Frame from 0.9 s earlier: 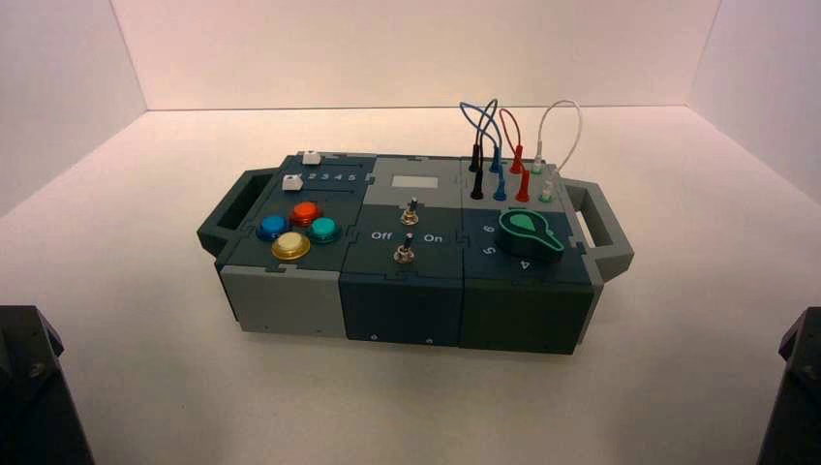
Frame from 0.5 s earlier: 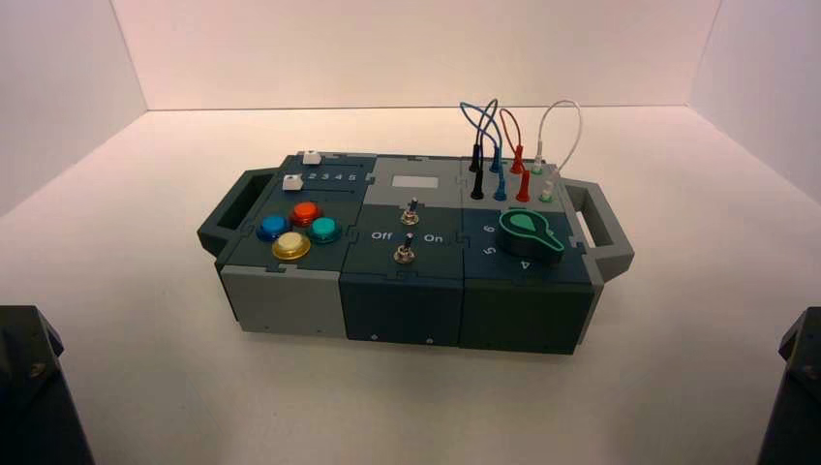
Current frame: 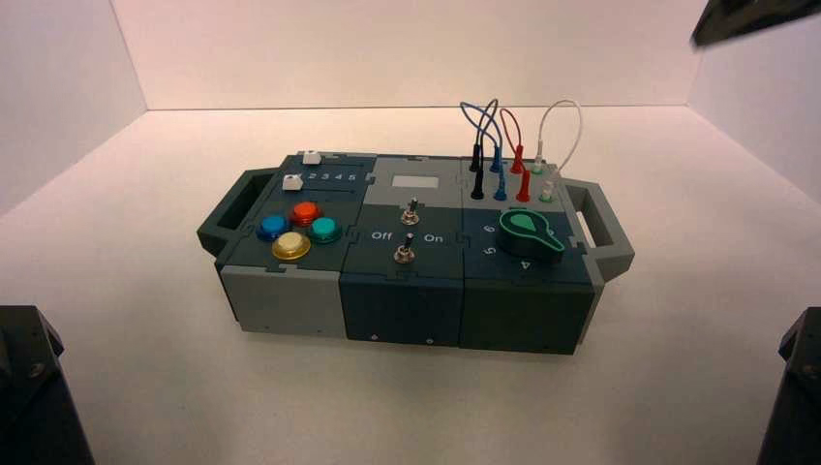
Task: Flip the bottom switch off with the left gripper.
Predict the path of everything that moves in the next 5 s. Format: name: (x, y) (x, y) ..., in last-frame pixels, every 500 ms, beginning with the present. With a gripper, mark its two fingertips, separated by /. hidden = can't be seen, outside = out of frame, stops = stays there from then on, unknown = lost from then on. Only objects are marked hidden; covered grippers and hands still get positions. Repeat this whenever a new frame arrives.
left gripper: outside (132, 26)/(139, 21) (209, 56)/(217, 53) (257, 95)/(266, 91) (285, 126)/(294, 122) (333, 164)/(342, 161) (396, 207)/(404, 205) (434, 238)/(441, 237) (439, 248)/(446, 247) (434, 255)/(441, 254) (422, 258)/(430, 257)
right gripper: (691, 44)/(697, 49) (627, 139)/(634, 144) (599, 175)/(605, 180) (593, 202)/(599, 206) (581, 209)/(587, 212) (573, 213)/(579, 216) stops

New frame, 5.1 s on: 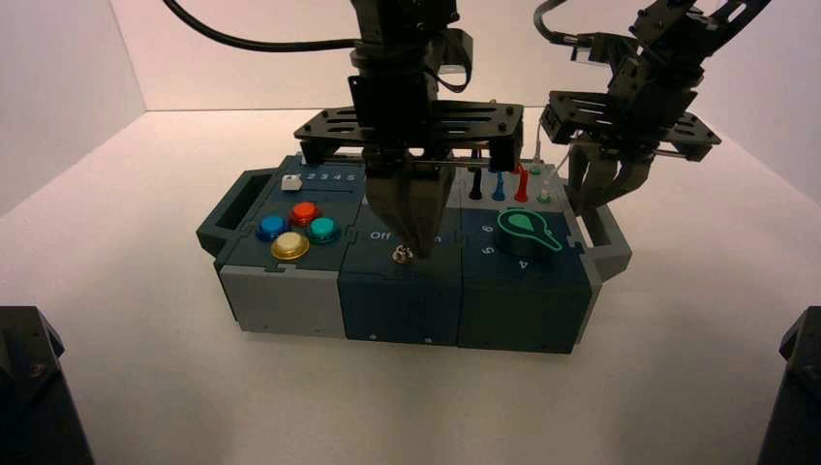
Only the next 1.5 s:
left gripper: (419, 258)/(427, 257) (414, 254)/(422, 253) (404, 253)/(412, 252) (404, 238)/(412, 237)

